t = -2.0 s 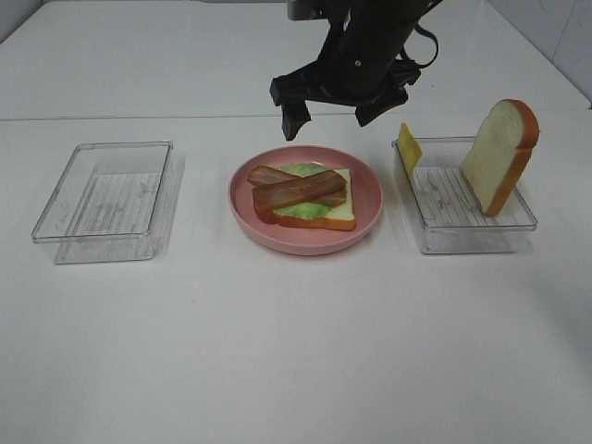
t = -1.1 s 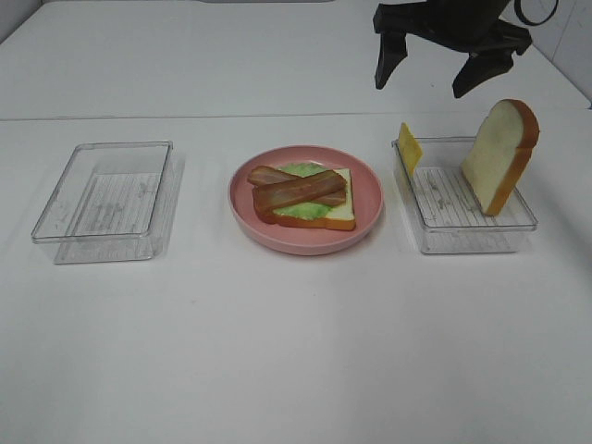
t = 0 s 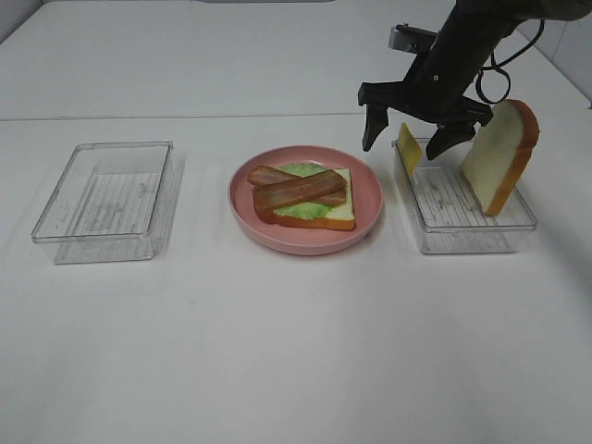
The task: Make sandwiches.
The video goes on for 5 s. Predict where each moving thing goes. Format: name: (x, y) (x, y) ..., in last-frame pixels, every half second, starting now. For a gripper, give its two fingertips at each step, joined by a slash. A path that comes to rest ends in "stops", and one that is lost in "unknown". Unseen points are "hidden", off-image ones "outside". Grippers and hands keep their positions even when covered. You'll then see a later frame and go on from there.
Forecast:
yellow cheese slice: (407, 159) (407, 159) (408, 159) (408, 159) (407, 149) (359, 113) (273, 117) (269, 155) (285, 174) (299, 184) (303, 186)
black robot gripper: (366, 151)/(429, 159) (381, 151)/(420, 153) (401, 154)/(413, 151) (404, 156)/(413, 152) (403, 143)/(411, 138) (357, 106)/(366, 102) (273, 108)/(283, 107) (270, 146)/(279, 146) (294, 171)/(303, 168) (311, 175)/(327, 173) (302, 149)/(346, 156)

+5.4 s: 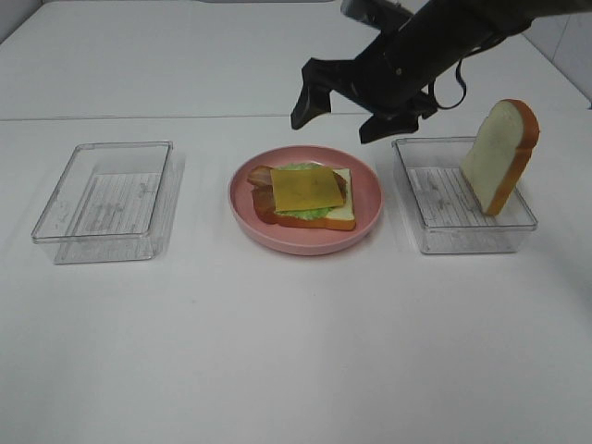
white bread slice: (500, 157) (500, 157) (500, 157) (500, 157) (499, 157) (499, 154) (502, 107) (452, 73) (351, 108) (284, 143) (290, 159)
black robot gripper: (294, 129)/(362, 142) (379, 50)/(462, 55) (483, 92)/(565, 102) (485, 111)/(563, 121) (475, 142)/(543, 149) (498, 146)/(525, 138) (503, 97)/(531, 89) (455, 60)/(487, 56) (353, 98)/(384, 98) (285, 136)/(315, 138) (291, 152)/(321, 152)

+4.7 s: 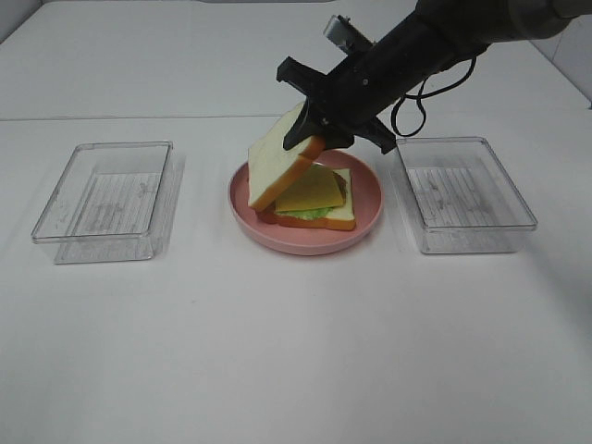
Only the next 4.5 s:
white bread slice: (285, 155) (293, 162) (305, 171) (308, 176) (311, 181) stops
black robot gripper: (285, 148)/(315, 150) (293, 154)/(326, 154) (284, 157)/(352, 175) (371, 144)/(446, 152) (458, 130)/(540, 129) outside outside outside outside outside

